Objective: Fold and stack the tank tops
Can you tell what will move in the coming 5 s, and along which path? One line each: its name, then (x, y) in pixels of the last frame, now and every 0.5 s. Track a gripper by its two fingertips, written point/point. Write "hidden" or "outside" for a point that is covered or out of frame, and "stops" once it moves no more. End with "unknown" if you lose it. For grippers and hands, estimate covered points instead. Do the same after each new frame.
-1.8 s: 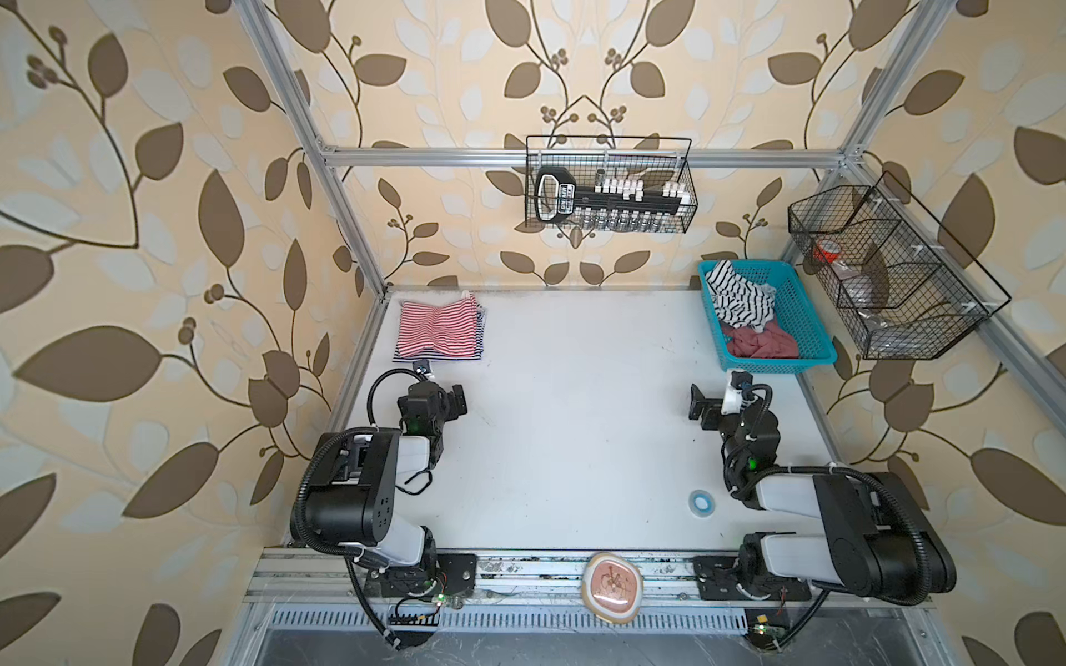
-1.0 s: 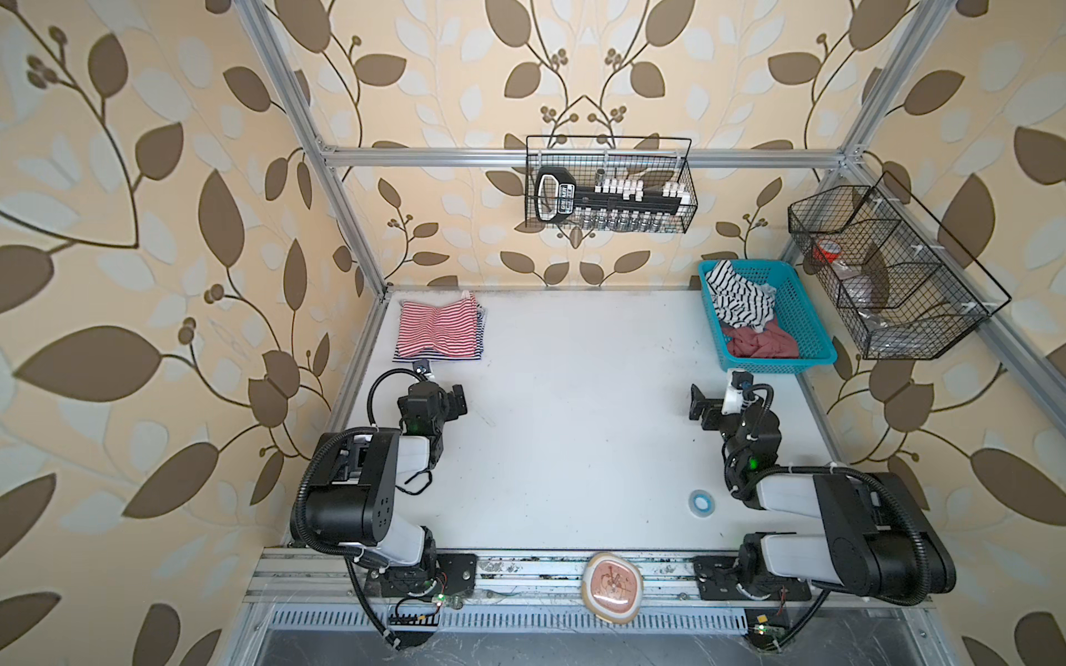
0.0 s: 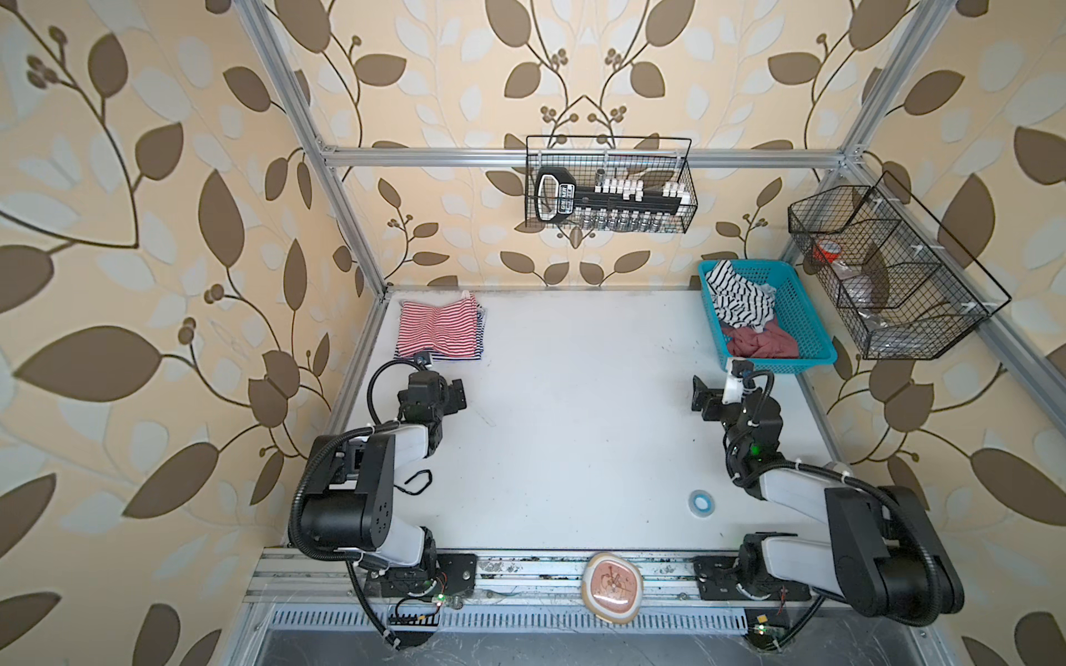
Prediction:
black and white striped tank top: (739, 296) (739, 296) (739, 296) (739, 296) (739, 296) (739, 296) (739, 296) (749, 304) (686, 308) (604, 376) (603, 385)
robot's left gripper: (417, 393)/(455, 386) (458, 336)/(490, 329) (501, 337)/(530, 333) (514, 336)/(542, 333) (521, 344)/(549, 340) (524, 346)/(552, 341) (526, 347)/(554, 343) (530, 346)/(557, 341) (530, 335)/(556, 331) (523, 322)/(549, 321) (517, 342)/(544, 340)
robot's right gripper: (695, 379)/(733, 379) (719, 312)/(762, 313) (732, 301)/(763, 306) (730, 300)/(752, 306) (735, 309)/(755, 314) (739, 309)/(753, 313) (744, 317)/(744, 317) (763, 261)/(763, 261) (723, 239)/(723, 239) (622, 316)/(623, 316) (649, 318)/(658, 318)

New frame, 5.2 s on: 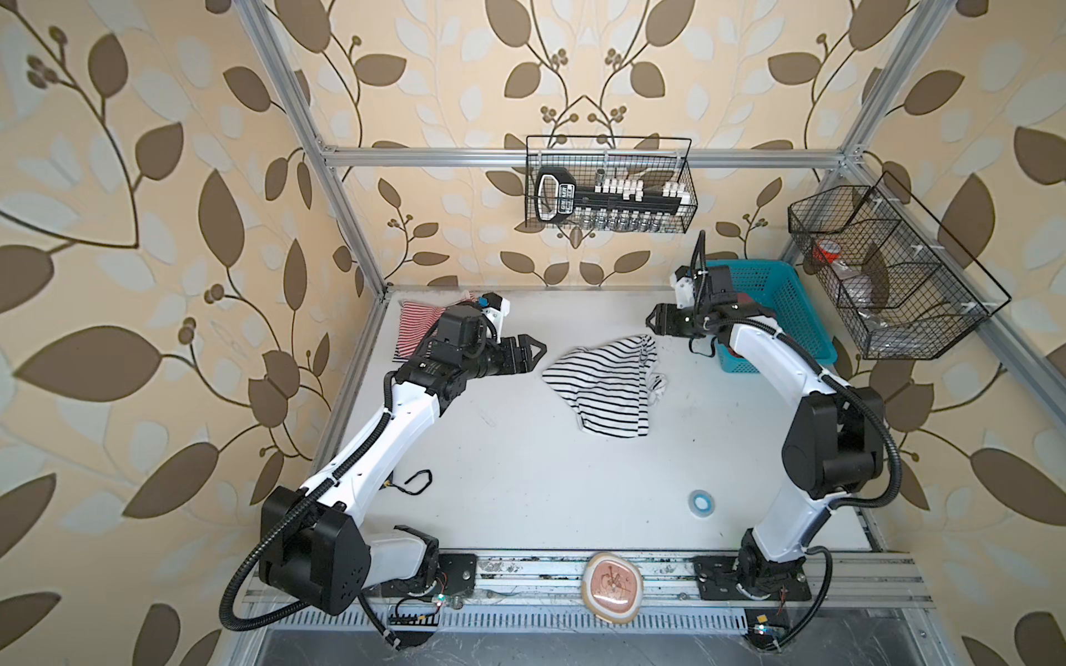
black and white striped tank top: (608, 383) (608, 383) (608, 383) (608, 386) (614, 377) (616, 373) stops
robot's left gripper: (517, 351)/(544, 348) (519, 352)/(546, 350) (520, 356)/(547, 354) (519, 360)/(546, 357) (518, 360)/(545, 358) (541, 368)/(566, 369) (574, 420)/(595, 426) (581, 423)/(593, 427) (589, 408)/(603, 411) (589, 411)/(590, 411) (557, 405)/(557, 405)
robot's right gripper: (647, 320)/(669, 322) (643, 415)/(658, 414) (630, 426)/(647, 425) (627, 432)/(637, 432) (622, 389)/(622, 389) (617, 320)/(617, 321) (597, 299)/(598, 299) (602, 289)/(602, 289) (605, 290)/(605, 290) (614, 293)/(614, 294) (630, 298)/(630, 299)

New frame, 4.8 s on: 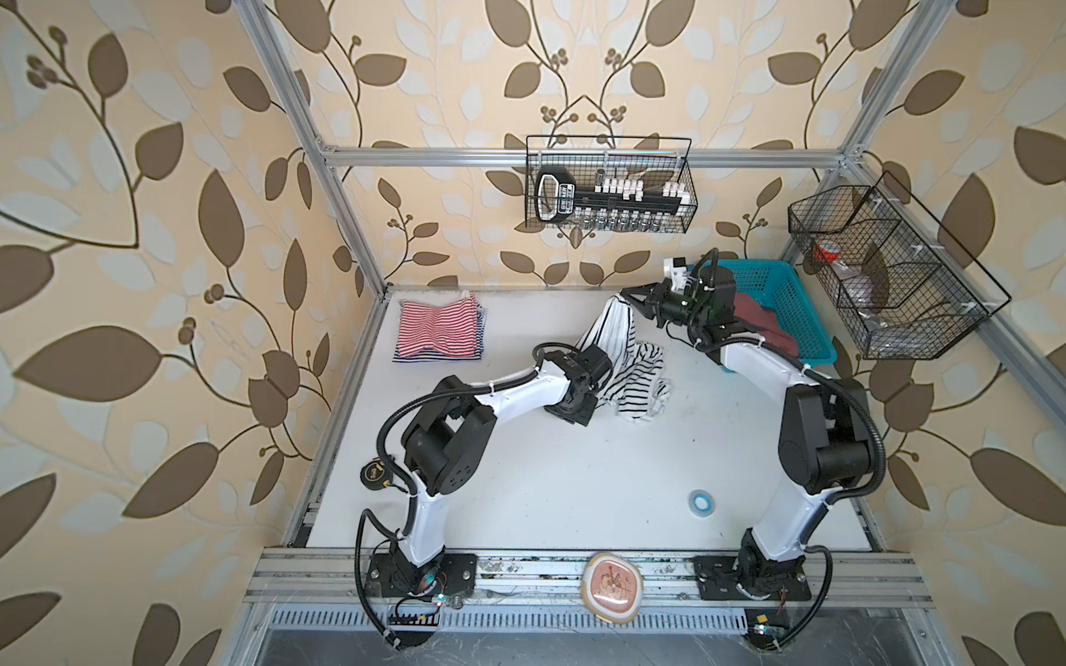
black and white striped tank top: (620, 363) (612, 376) (605, 386) (603, 386) (603, 386) (603, 386) (603, 386) (604, 386) (607, 373) (603, 357) (589, 391)
robot's left gripper: (573, 415)/(573, 415) (544, 410)/(546, 412) (545, 405)/(565, 420) (547, 458)/(557, 459) (543, 453)/(556, 450) (543, 445)/(557, 441) (548, 440)/(564, 434) (555, 438)/(556, 438) (515, 384)/(516, 384) (477, 311)/(478, 311) (498, 331)/(499, 332)
robot's right gripper: (624, 290)/(624, 291) (634, 326)/(635, 326) (637, 342)/(637, 342) (638, 341)/(638, 341) (639, 340)/(639, 341) (639, 340)/(640, 341) (640, 340)/(640, 340) (643, 341)/(644, 342) (671, 330)/(671, 331) (705, 309)/(705, 309) (687, 364)/(688, 364)

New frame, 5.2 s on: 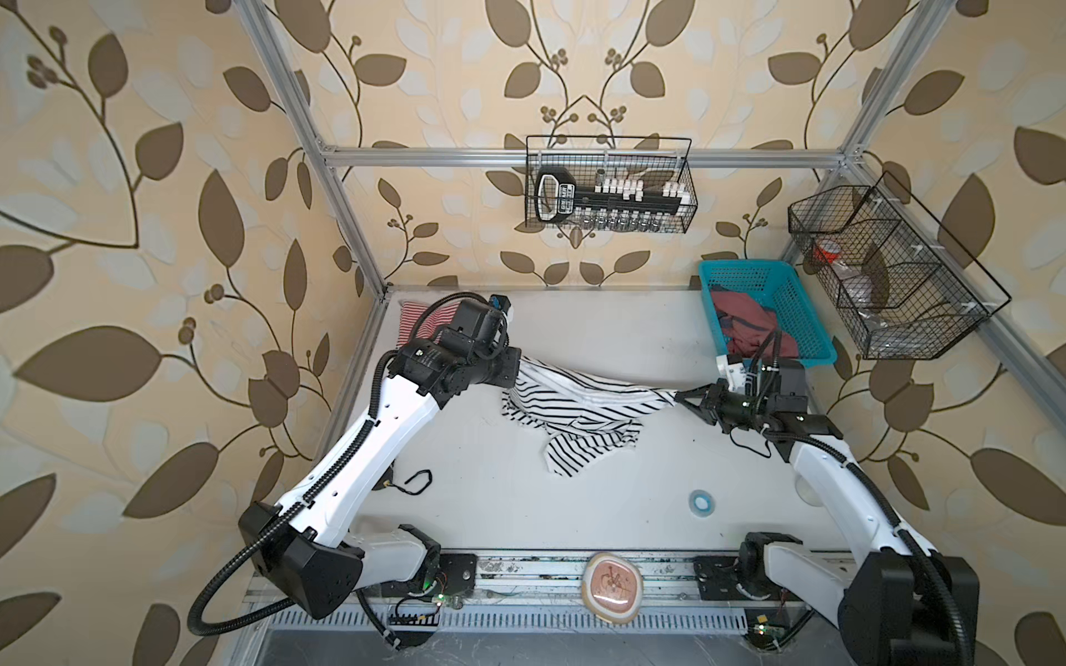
black and white striped tank top: (583, 413) (582, 416) (581, 418) (581, 418) (581, 418) (581, 418) (586, 411) (615, 357) (601, 322) (625, 351) (627, 371)
robot's left gripper: (508, 361)/(509, 361) (528, 371)/(528, 371) (532, 375)/(533, 375) (532, 376)/(533, 376) (532, 378)/(533, 378) (532, 379)/(533, 379) (528, 373)/(529, 374) (507, 295)/(508, 295) (473, 264)/(474, 264) (471, 291)/(472, 292) (478, 294)/(478, 294)
robot's right gripper: (677, 396)/(677, 396) (660, 405)/(669, 415) (670, 393)/(684, 399) (653, 414)/(669, 415) (656, 416)/(667, 416) (655, 408)/(664, 408) (661, 396)/(662, 396) (729, 289)/(730, 289) (753, 263)/(754, 263) (815, 271)/(816, 270) (794, 297)/(795, 297)

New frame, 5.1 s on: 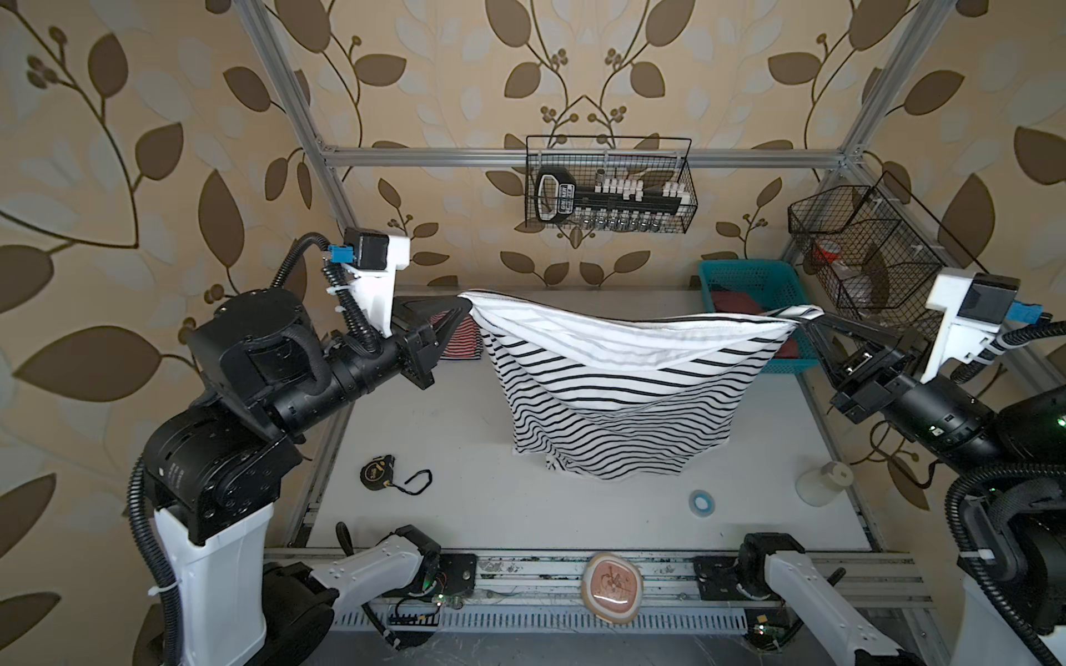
black and white striped tank top: (628, 376) (618, 392) (590, 400) (588, 400) (588, 399) (588, 398) (588, 398) (585, 399) (568, 405) stops
robot's left gripper: (473, 299)/(474, 299) (492, 295)/(493, 295) (523, 292)/(524, 292) (541, 283)/(541, 283) (535, 290)/(536, 290) (516, 280)/(523, 276) (565, 381)/(565, 381) (545, 414)/(545, 413) (516, 405)/(516, 405) (507, 383)/(507, 383) (512, 341)/(513, 341)
robot's right gripper: (800, 310)/(801, 309) (751, 313)/(751, 313) (685, 318)/(685, 319) (661, 320)/(661, 321) (660, 313)/(661, 314) (659, 299)/(665, 309) (631, 343)/(631, 343) (633, 360)/(636, 360) (642, 393)/(642, 393) (628, 442)/(628, 442) (613, 390)/(620, 392)

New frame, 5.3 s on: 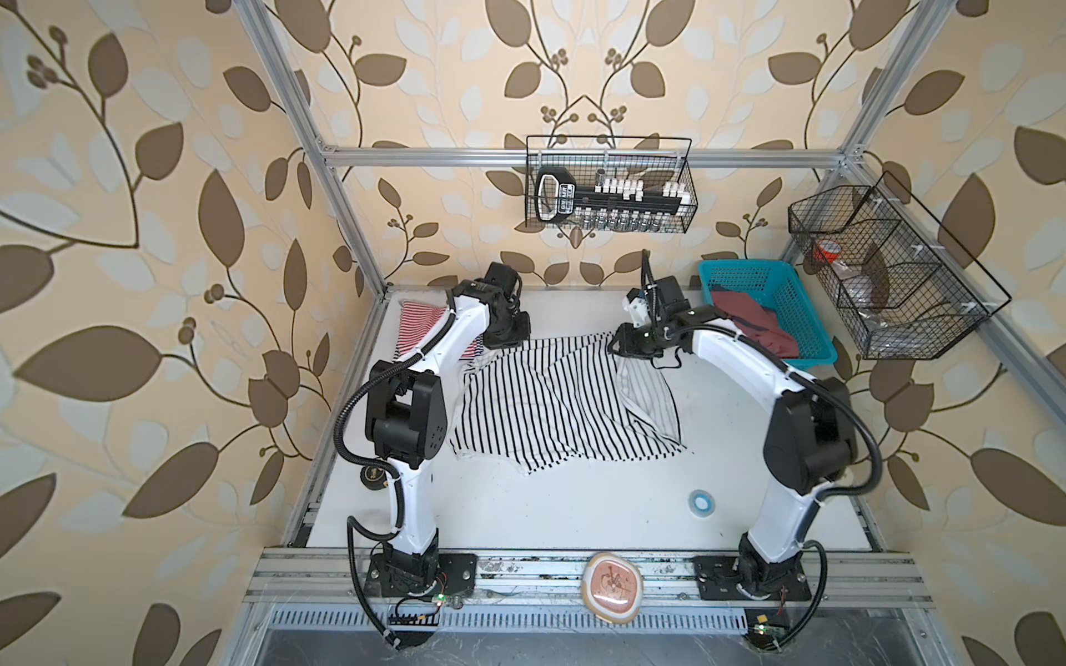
robot's left gripper: (521, 343)/(522, 343) (523, 403)/(524, 403) (523, 404)/(523, 404) (522, 405)/(522, 405) (522, 404)/(522, 404) (522, 404)/(522, 404) (521, 406)/(521, 406) (520, 407)/(521, 407) (525, 394)/(526, 394) (536, 366)/(537, 366) (533, 364)/(533, 364)
robot's right gripper: (609, 348)/(620, 350) (603, 366)/(616, 365) (627, 381)/(630, 380) (657, 387)/(658, 387) (672, 373)/(680, 373) (621, 364)/(621, 364) (649, 351)/(649, 351) (670, 337)/(670, 337) (647, 333)/(657, 333) (633, 325)/(644, 325) (643, 330)/(644, 330)

